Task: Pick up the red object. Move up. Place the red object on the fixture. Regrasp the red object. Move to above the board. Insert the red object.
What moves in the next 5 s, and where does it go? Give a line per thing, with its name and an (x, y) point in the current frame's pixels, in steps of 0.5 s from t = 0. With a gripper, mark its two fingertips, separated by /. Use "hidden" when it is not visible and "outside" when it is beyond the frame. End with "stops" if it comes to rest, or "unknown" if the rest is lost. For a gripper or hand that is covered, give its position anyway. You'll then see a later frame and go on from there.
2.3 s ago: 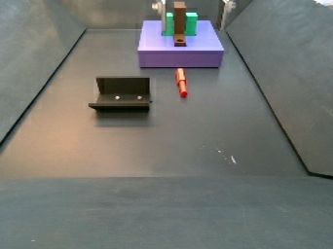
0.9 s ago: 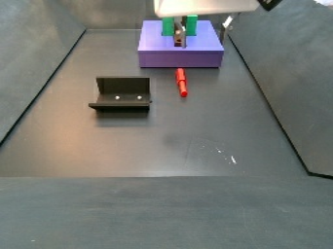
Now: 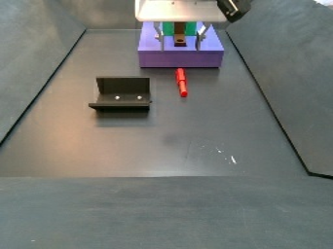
red peg: (182, 82) (182, 82) (182, 82) (183, 82) (184, 82) (183, 82) (184, 75) (182, 64) (167, 64) (147, 64) (128, 67)
gripper: (162, 48)/(194, 49) (163, 63)/(194, 64) (164, 73)/(194, 74) (173, 75)/(186, 75) (174, 75)/(187, 75) (174, 76)/(187, 76) (173, 74)/(186, 74) (174, 59)/(188, 59) (159, 56)/(174, 58) (138, 52)/(154, 54) (118, 54)/(135, 56)

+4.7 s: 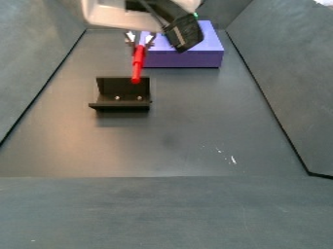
red peg: (138, 63) (122, 70) (123, 73) (124, 77) (124, 81) stops
gripper: (130, 52)/(146, 54) (113, 55)/(130, 57) (117, 63)/(133, 65) (113, 65)/(130, 67) (113, 63)/(130, 63) (112, 66)/(129, 67) (99, 63)/(137, 65) (94, 54)/(133, 58) (90, 56)/(130, 61) (92, 60)/(132, 64) (100, 62)/(139, 65)

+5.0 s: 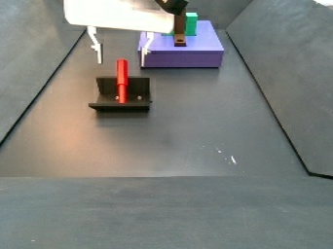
gripper: (100, 62)/(139, 65) (101, 68)/(139, 71) (104, 70)/(141, 74) (104, 71)/(141, 74) (104, 71)/(142, 74) (104, 71)/(142, 74) (104, 71)/(141, 75) (103, 74)/(141, 77) (104, 75)/(141, 78) (105, 69)/(141, 72) (106, 70)/(143, 73)

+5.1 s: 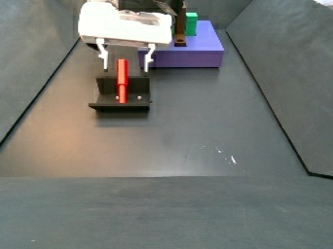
red peg: (122, 81) (124, 80) (126, 80) (129, 80) (126, 58) (117, 1) hidden hidden hidden hidden hidden
gripper: (106, 70)/(143, 73) (117, 71)/(134, 72) (116, 70)/(133, 72) (120, 72)/(136, 73) (119, 61)/(136, 63) outside outside outside outside outside outside

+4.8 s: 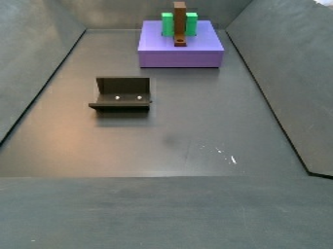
red peg: hidden hidden (170, 0) (184, 8) (183, 14) (180, 20) (188, 19) (182, 22) (183, 24) (180, 32) (182, 33)
gripper: outside outside outside outside (174, 2)/(188, 3) (172, 8)/(186, 9) (180, 7)/(194, 8) (174, 9)/(188, 11) (175, 11)/(190, 12) (171, 20)/(185, 22) (174, 22)/(188, 23)

